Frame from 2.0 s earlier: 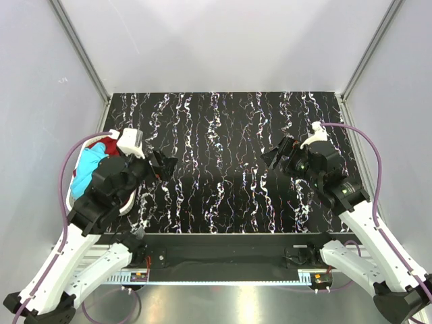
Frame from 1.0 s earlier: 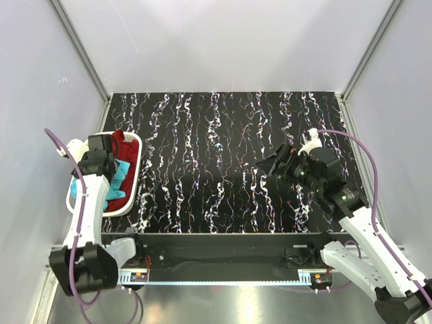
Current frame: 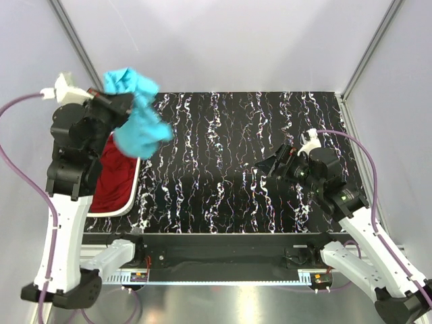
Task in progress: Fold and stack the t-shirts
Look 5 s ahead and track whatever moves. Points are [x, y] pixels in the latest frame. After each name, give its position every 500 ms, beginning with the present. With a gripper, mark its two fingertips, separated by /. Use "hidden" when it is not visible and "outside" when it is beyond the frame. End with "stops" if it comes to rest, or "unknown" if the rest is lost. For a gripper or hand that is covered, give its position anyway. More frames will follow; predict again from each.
turquoise t-shirt: [137, 115] [222, 139] [235, 184] [236, 184] [236, 184] [236, 180] [240, 161] [241, 181] [243, 184] stops
robot's left gripper: [132, 95]/[132, 95] [216, 154]/[218, 153] [192, 171]/[206, 169] [195, 191]/[209, 188] [207, 189]/[218, 185] [219, 176]/[219, 176] [216, 137]/[216, 137] [191, 190]/[203, 188] [208, 169]/[219, 171] [233, 168]/[240, 175] [238, 169]/[246, 179]
robot's right gripper: [255, 165]/[272, 169] [259, 167]/[275, 174] [255, 175]/[269, 186] [270, 173]/[281, 183] [269, 174]/[280, 184] [269, 175]/[269, 175] [300, 128]/[300, 128] [294, 179]/[294, 179] [292, 180]/[292, 180] [288, 179]/[288, 179] [287, 178]/[287, 178]

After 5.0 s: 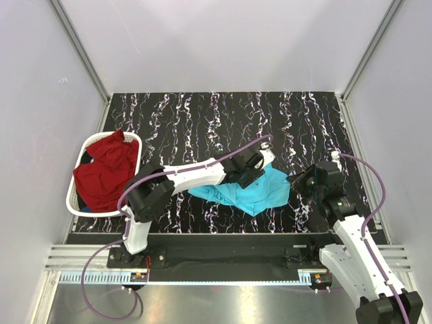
turquoise t-shirt: [243, 184] [243, 184] [240, 181] [245, 147] [243, 181] [251, 137] [257, 159] [258, 171] stops
robot's left gripper: [239, 169]/[246, 179] [239, 172]/[242, 176] [231, 148]/[231, 148] [147, 111]/[147, 111] [148, 130]/[148, 130] [155, 91]/[155, 91] [166, 196]/[174, 194] [237, 153]/[244, 156] [265, 165]/[271, 168] [265, 172]/[272, 176] [266, 177]/[272, 181]
robot's right gripper: [287, 178]/[287, 178] [287, 178]/[287, 178] [290, 176]/[290, 176] [334, 132]/[334, 132] [336, 137]/[336, 137] [351, 82]/[351, 82] [319, 162]/[319, 162] [308, 171]/[308, 171] [307, 173]/[307, 173] stops

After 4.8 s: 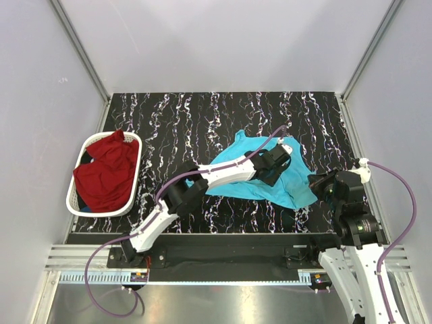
turquoise t-shirt: [258, 171] [259, 173] [260, 173] [260, 173] [259, 173] [256, 170] [225, 140] [245, 161] [267, 162] [282, 149] [292, 179]
robot's left gripper: [266, 177]/[272, 181] [268, 179]/[270, 180] [270, 181]/[270, 181] [270, 179]/[270, 179] [270, 170]/[270, 170] [245, 142]/[245, 142] [122, 94]/[122, 94] [138, 101]/[138, 101] [176, 79]/[176, 79] [143, 82]/[143, 82] [137, 103]/[137, 103]
robot's right gripper: [309, 175]/[309, 175] [310, 175]/[310, 175] [309, 175]/[309, 175] [308, 175]/[308, 175] [307, 175]/[307, 175] [315, 162]/[315, 162] [357, 110]/[357, 110] [363, 102]/[363, 102] [355, 57]/[355, 57] [412, 59]/[412, 59] outside

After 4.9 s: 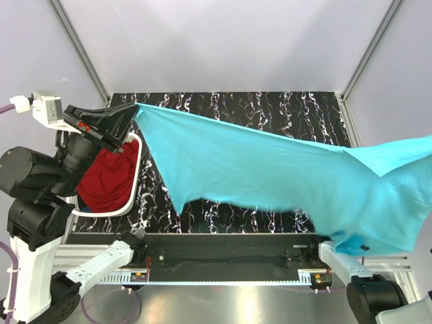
turquoise t-shirt: [297, 180] [260, 179] [238, 170] [238, 172] [238, 174] [238, 178] [237, 180] [236, 175] [235, 170] [235, 166] [235, 165]
robot's left gripper: [137, 104]/[137, 104] [172, 116]/[172, 116] [168, 125]/[168, 125] [160, 118]/[160, 118] [162, 126]/[162, 126] [162, 138]/[162, 138] [163, 140]/[163, 140] [165, 124]/[165, 124] [171, 107]/[171, 107] stops
robot's right gripper: outside [325, 95]/[325, 95] [290, 101]/[290, 101] [294, 104]/[294, 104] [303, 126]/[303, 126] [300, 154]/[300, 154] [299, 159]/[299, 159] [302, 148]/[302, 148] [297, 115]/[297, 115] [291, 99]/[291, 99] [293, 100]/[293, 100]

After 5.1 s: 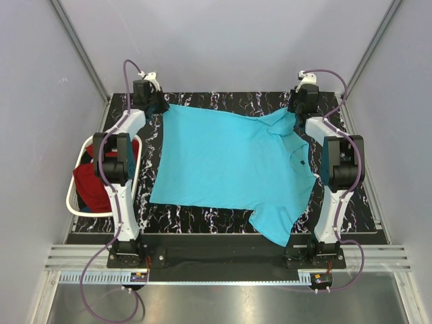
turquoise t-shirt: [235, 165] [236, 171] [238, 178] stops
robot's left gripper: [168, 106]/[168, 106] [168, 118]/[168, 118] [165, 127]/[165, 127] [164, 137]/[165, 137] [160, 139]/[164, 140] [168, 140]/[173, 140] [173, 134]/[178, 134] [176, 139]/[181, 139] [171, 139]/[177, 139] [172, 139]/[177, 139] [168, 134]/[174, 133]
robot's right gripper: [293, 101]/[293, 101] [301, 115]/[301, 115] [297, 143]/[297, 143] [297, 151]/[297, 151] [293, 164]/[296, 166] [294, 159]/[301, 163] [296, 138]/[303, 142] [297, 141]/[297, 141] [302, 143]/[302, 143] [306, 148]/[306, 148] [306, 139]/[306, 139]

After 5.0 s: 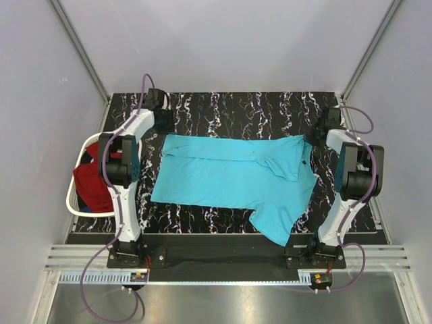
robot's left gripper: [168, 134]/[174, 133] [167, 140]/[170, 139] [168, 141]/[172, 141] [168, 150]/[172, 150] [172, 148]/[177, 148] [238, 143]/[243, 142] [268, 164]/[272, 161] [271, 165]/[276, 162] [273, 169]/[278, 166] [274, 166]/[280, 164] [276, 165]/[276, 165]
robot's right gripper: [305, 139]/[305, 139] [303, 131]/[306, 133] [306, 137]/[311, 142] [301, 163]/[305, 168] [301, 165]/[305, 170] [301, 167]/[305, 173] [300, 172]/[302, 175] [300, 169]/[300, 169] [298, 165]/[298, 165] stops

